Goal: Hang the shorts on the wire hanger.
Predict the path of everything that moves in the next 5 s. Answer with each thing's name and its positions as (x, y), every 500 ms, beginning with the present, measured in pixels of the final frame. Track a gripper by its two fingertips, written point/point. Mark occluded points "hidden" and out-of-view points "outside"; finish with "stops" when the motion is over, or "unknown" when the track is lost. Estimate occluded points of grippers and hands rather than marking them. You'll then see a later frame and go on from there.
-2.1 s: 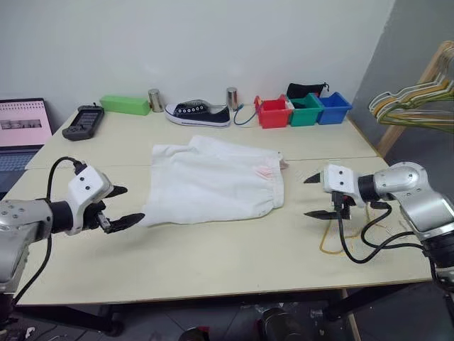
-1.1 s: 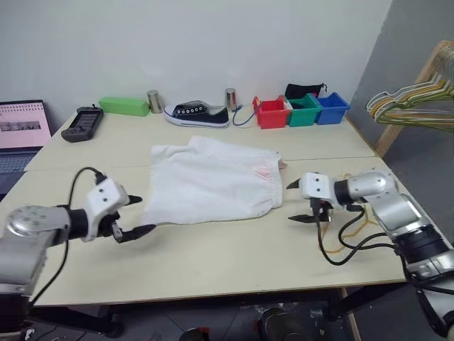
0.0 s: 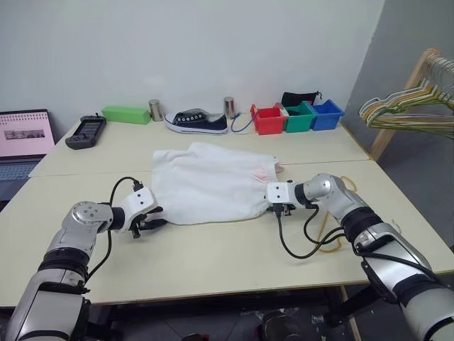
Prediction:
white shorts: (211, 185) (211, 185) (231, 223) (216, 200) (210, 187) (205, 172) (201, 104) (205, 68) (202, 159) (209, 180) (215, 200)
left gripper: (163, 209)/(168, 221) (170, 213)/(170, 217) (160, 261)/(160, 266) (156, 212)/(156, 216) (139, 211)/(140, 214) (127, 200)/(128, 202) (114, 95)/(117, 99) (99, 37)/(101, 38) (138, 193)/(139, 195) (141, 224)/(142, 226) (140, 251)/(141, 254)
right gripper: (265, 197)/(266, 209) (266, 198)/(267, 202) (297, 239)/(299, 245) (265, 200)/(266, 204) (252, 191)/(253, 195) (249, 178)/(250, 183) (256, 85)/(258, 90) (260, 38)/(262, 42) (245, 168)/(246, 171) (256, 198)/(257, 203) (269, 234)/(268, 240)

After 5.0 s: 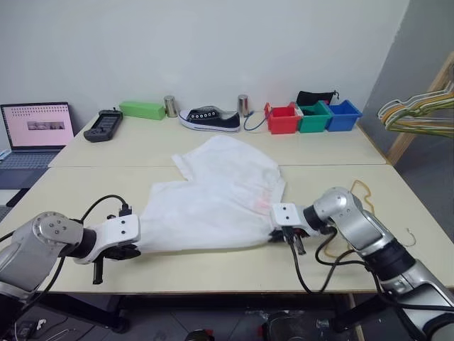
white shorts: (215, 200) (219, 210) (218, 215) (214, 215) (210, 215) stops
yellow wire hanger: (357, 220) (357, 220) (357, 219) (355, 216) (350, 213) (348, 213) (348, 216) (346, 210) (338, 190) (318, 154) (297, 180)
left gripper: (140, 251)/(141, 254) (141, 261)/(142, 264) (166, 234)/(165, 258) (216, 194)/(217, 230) (237, 193)/(240, 229) (237, 193)/(240, 229) (237, 193)/(240, 229) (235, 187)/(239, 223) (228, 170)/(235, 203) (204, 125)/(219, 154) (199, 121)/(215, 151)
right gripper: (269, 234)/(268, 240) (272, 256)/(271, 264) (278, 235)/(277, 255) (310, 207)/(297, 227) (349, 221)/(325, 230) (358, 226)/(332, 229) (360, 227)/(345, 229) (359, 218)/(352, 219) (352, 191)/(348, 193) (339, 137)/(334, 142) (344, 138)/(331, 151)

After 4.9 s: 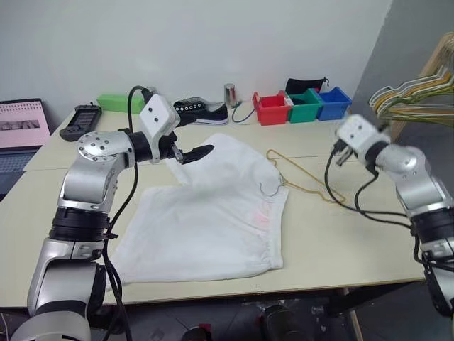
white shorts: (209, 215) (206, 215) (203, 216) (203, 216) (204, 216) (205, 216) (203, 217) stops
yellow wire hanger: (298, 180) (295, 180) (291, 180) (292, 172) (293, 158) (294, 144) (263, 149) (249, 151) (245, 153) stops
left gripper: (198, 117)/(214, 146) (205, 139)/(220, 168) (212, 160)/(227, 189) (205, 155)/(221, 184) (194, 139)/(210, 170) (183, 124)/(199, 156) (195, 130)/(211, 157) (202, 138)/(214, 157) (207, 142)/(212, 153) (211, 146)/(211, 150) (213, 145)/(213, 149)
right gripper: (348, 133)/(335, 147) (328, 156)/(316, 168) (309, 179)/(297, 190) (303, 177)/(296, 184) (303, 163)/(299, 168) (303, 148)/(302, 152) (281, 152)/(280, 155) (269, 155)/(268, 158) (264, 156)/(263, 160) (260, 157)/(259, 162) (280, 135)/(278, 161)

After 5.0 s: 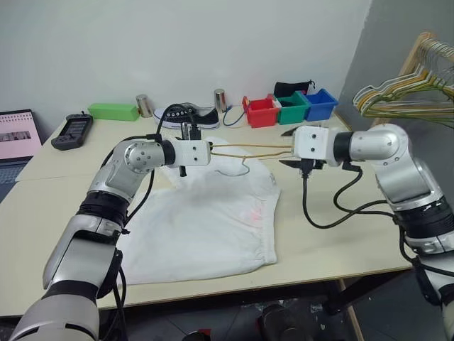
white shorts: (200, 217) (200, 217) (200, 217) (200, 217) (202, 217) (205, 216) (213, 214) (217, 213) (221, 213) stops
yellow wire hanger: (244, 153) (245, 152) (245, 152) (245, 151) (270, 140) (321, 213) (335, 238) (345, 243) (356, 248) (345, 244) (332, 238)
left gripper: (213, 145)/(213, 149) (214, 144)/(214, 148) (214, 145)/(214, 151) (214, 136)/(211, 156) (207, 131)/(216, 167) (207, 195)/(223, 227) (213, 203)/(228, 236) (215, 204)/(230, 237) (218, 204)/(231, 237) stops
right gripper: (280, 135)/(278, 161) (293, 127)/(291, 158) (288, 133)/(291, 154) (289, 140)/(290, 146) (304, 167)/(303, 170) (344, 259)/(343, 261) (354, 288)/(353, 292) (356, 297)/(355, 300) (358, 306)/(358, 309) (346, 299)/(346, 302) (331, 291)/(331, 294)

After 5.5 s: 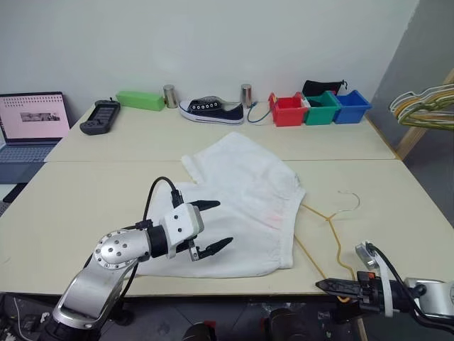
white shorts: (221, 212) (220, 211) (217, 211) (216, 210) (215, 210) (214, 206) (201, 202) (187, 207) (178, 210) stops
yellow wire hanger: (319, 233) (314, 224) (314, 219) (306, 211) (305, 206) (301, 178) (250, 142) (228, 143) (212, 142) (209, 140) (206, 139)
left gripper: (221, 203)/(233, 238) (221, 200)/(233, 234) (222, 199)/(233, 234) (222, 199)/(234, 234) (221, 198)/(234, 233) (214, 179)/(225, 213) (201, 110)/(201, 148) (201, 120)/(200, 154) (201, 129)/(199, 154) (201, 132)/(200, 145) (201, 134)/(200, 141)
right gripper: (316, 283)/(316, 286) (308, 268)/(308, 270) (319, 269)/(319, 271) (307, 255)/(307, 257) (300, 245)/(300, 247) (305, 222)/(305, 225) (285, 166)/(284, 169) (270, 163)/(269, 166) (260, 159)/(258, 162) (259, 156)/(257, 161) (263, 147)/(251, 167)

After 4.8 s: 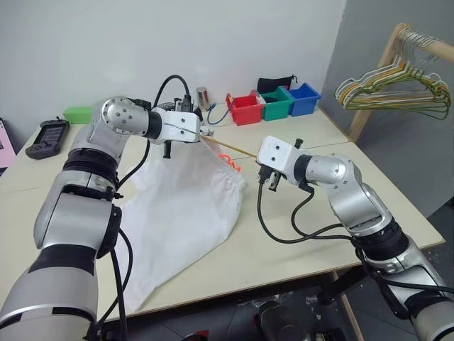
white shorts: (175, 209) (173, 210) (167, 218) (166, 222) (166, 223) (168, 223) (174, 221) (181, 220) (192, 219) (199, 218) (204, 218)
yellow wire hanger: (207, 139) (206, 140) (200, 147) (191, 155) (183, 157) (181, 156) (179, 157) (177, 158) (177, 162) stops
left gripper: (201, 134)/(200, 139) (201, 136)/(200, 142) (194, 146)/(193, 151) (184, 158)/(184, 162) (175, 164)/(175, 167) stops
right gripper: (259, 154)/(257, 161) (269, 145)/(256, 170) (250, 183)/(244, 195) (234, 199)/(231, 203) (220, 193)/(218, 196) (216, 191)/(214, 193) (226, 188)/(225, 190) (236, 185)/(236, 188) (242, 181)/(242, 183) (241, 177)/(241, 180) (241, 175)/(241, 178)

